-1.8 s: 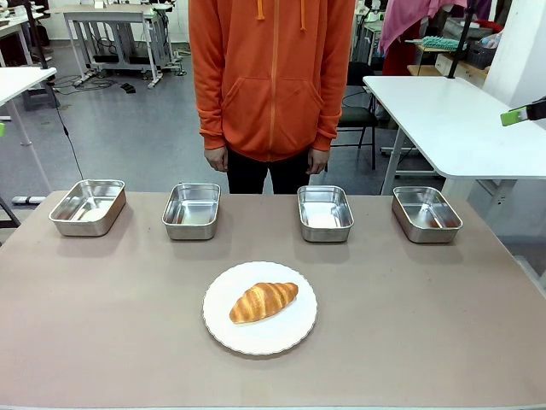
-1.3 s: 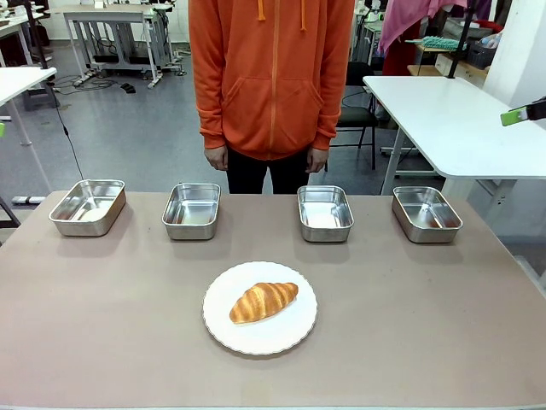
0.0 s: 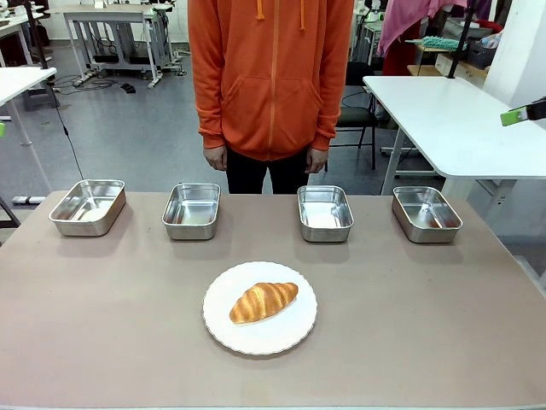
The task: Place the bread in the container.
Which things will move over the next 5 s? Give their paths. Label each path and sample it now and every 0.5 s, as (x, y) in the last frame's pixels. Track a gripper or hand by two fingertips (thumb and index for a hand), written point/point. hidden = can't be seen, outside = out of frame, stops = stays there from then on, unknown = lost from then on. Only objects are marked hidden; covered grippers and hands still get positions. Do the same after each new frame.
hand on the left: (225, 167)/(222, 169) (226, 167)/(222, 169) (225, 167)/(222, 169) (225, 166)/(221, 169) (225, 166)/(221, 169) (226, 167)/(222, 170) (227, 167)/(223, 170) (227, 167)/(223, 170) (227, 167)/(224, 170) (232, 167)/(229, 170) (237, 166)/(234, 169)
hand on the right: (306, 170)/(311, 173) (306, 170)/(311, 173) (306, 170)/(310, 173) (307, 170)/(309, 174) (305, 170)/(310, 173) (306, 170)/(310, 173) (307, 170)/(311, 172) (307, 169)/(311, 172) (307, 170)/(311, 173) (336, 173)/(345, 177) (366, 177)/(379, 182)

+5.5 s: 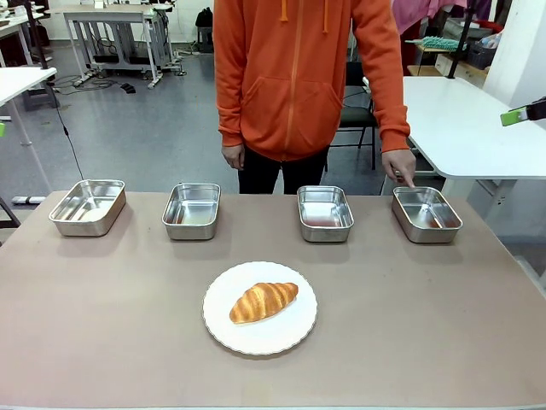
hand on the left: (242, 166)/(239, 169) (253, 167)/(250, 170) (247, 167)/(244, 171) (241, 168)/(237, 172) (227, 171)/(223, 174) stops
robot's right gripper: (508, 119)/(501, 121) (508, 119)/(501, 121) (508, 119)/(501, 121) (508, 119)/(501, 121) (476, 119)/(470, 125) (398, 167)/(402, 185) (379, 193)/(388, 215) (372, 191)/(382, 214) (292, 231)/(305, 258) (279, 243)/(287, 274) (278, 246)/(287, 277)

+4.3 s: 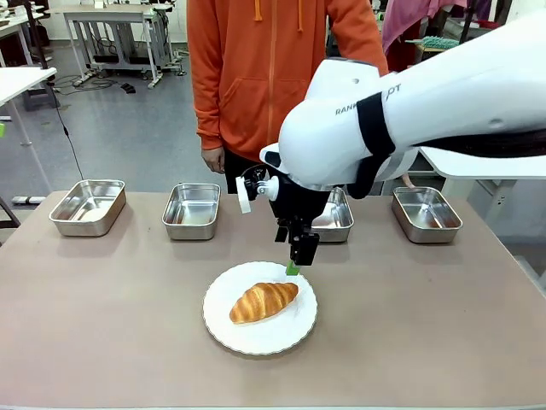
golden croissant: (264, 302) (264, 302) (264, 302) (264, 302) (264, 302) (264, 302) (264, 302) (263, 302) (263, 296) (264, 272) (281, 231)
robot's right gripper: (280, 243)/(290, 273) (279, 245)/(287, 275) (270, 260)/(280, 291) (263, 276)/(274, 309) (259, 279)/(270, 312) (258, 283)/(270, 316) (259, 286)/(270, 320) (260, 295)/(268, 319) (260, 296)/(266, 313) (260, 296)/(264, 308) (280, 232)/(278, 245)

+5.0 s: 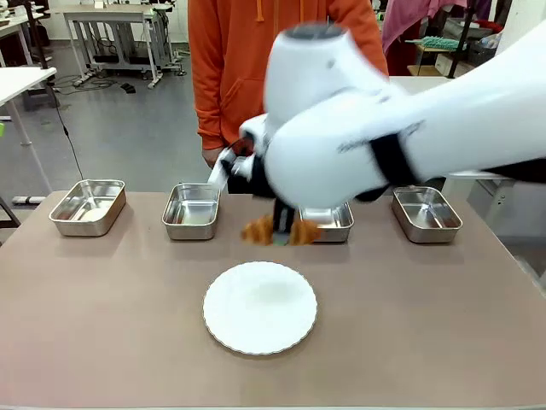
golden croissant: (281, 231) (372, 190) (375, 193) (397, 192) (419, 190) (435, 190) (433, 199) (434, 200) (425, 206) (420, 212) (421, 213)
robot's right gripper: (280, 232)/(278, 245) (375, 191)/(363, 197) (381, 194)/(367, 200) (397, 185)/(383, 188) (439, 176)/(424, 175) (440, 187)/(425, 185) (436, 201)/(422, 199) (447, 204)/(413, 201) (447, 198)/(416, 196) stops

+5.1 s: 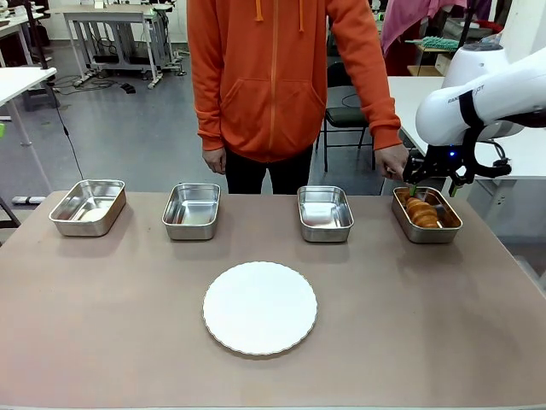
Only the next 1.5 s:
hand on the right: (389, 178)/(404, 180) (312, 171)/(317, 174) (322, 174)/(321, 181) (313, 173)/(311, 179)
robot's right gripper: (450, 196)/(413, 194) (450, 196)/(412, 193) (436, 186)/(396, 180) (437, 226)/(393, 223)

